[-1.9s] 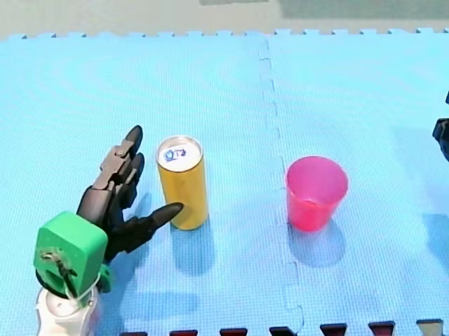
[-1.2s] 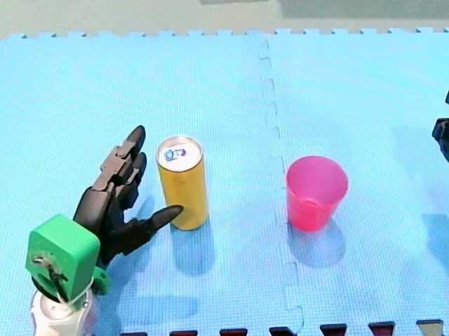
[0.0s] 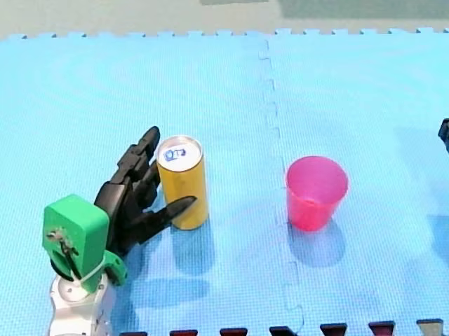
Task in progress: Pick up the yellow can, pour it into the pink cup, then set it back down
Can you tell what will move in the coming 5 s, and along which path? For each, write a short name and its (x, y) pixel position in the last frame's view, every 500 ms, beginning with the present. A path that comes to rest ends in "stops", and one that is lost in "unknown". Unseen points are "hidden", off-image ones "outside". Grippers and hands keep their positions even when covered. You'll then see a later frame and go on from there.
yellow can: (183, 183) (185, 183) (189, 183) (194, 182) (199, 178) (190, 176) (184, 146) (186, 116) (199, 87) (225, 77) (238, 91)
robot's left hand: (178, 172) (187, 174) (198, 170) (209, 170) (217, 175) (208, 174) (204, 143) (205, 114) (206, 89) (230, 76) (243, 90)

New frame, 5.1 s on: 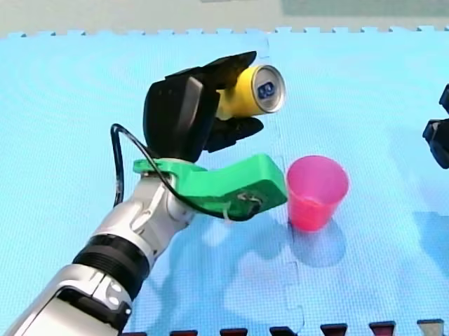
yellow can: (240, 93) (255, 108) (261, 115) (254, 113) (248, 111) (251, 112) (263, 113) (258, 111) (250, 110) stops
robot's left hand: (244, 93) (261, 114) (272, 118) (259, 119) (253, 119) (254, 120) (269, 120) (265, 118) (256, 118) (258, 117) (261, 117)
robot's right hand: outside (448, 138) (445, 139) (443, 140) stops

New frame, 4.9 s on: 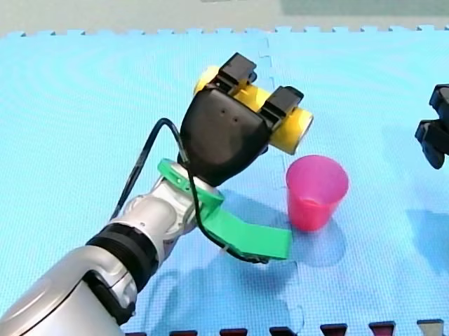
yellow can: (254, 110) (250, 109) (230, 119) (212, 126) (207, 142) (194, 149) (187, 148) (171, 162) (170, 173) (173, 180) (173, 180)
robot's left hand: (260, 117) (257, 117) (236, 119) (219, 119) (223, 144) (211, 146) (205, 143) (194, 155) (181, 168) (188, 173) (194, 172)
robot's right hand: (441, 139) (441, 139) (446, 141) (446, 141) (446, 142) outside outside outside outside outside outside

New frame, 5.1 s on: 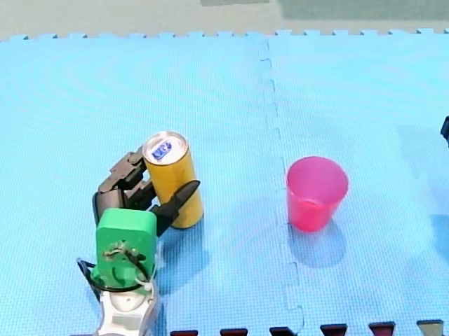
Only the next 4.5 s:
yellow can: (173, 179) (187, 179) (183, 175) (181, 174) stops
robot's left hand: (195, 174) (200, 179) (182, 184) (177, 184) (177, 181) (142, 175) (119, 183) (127, 183) stops

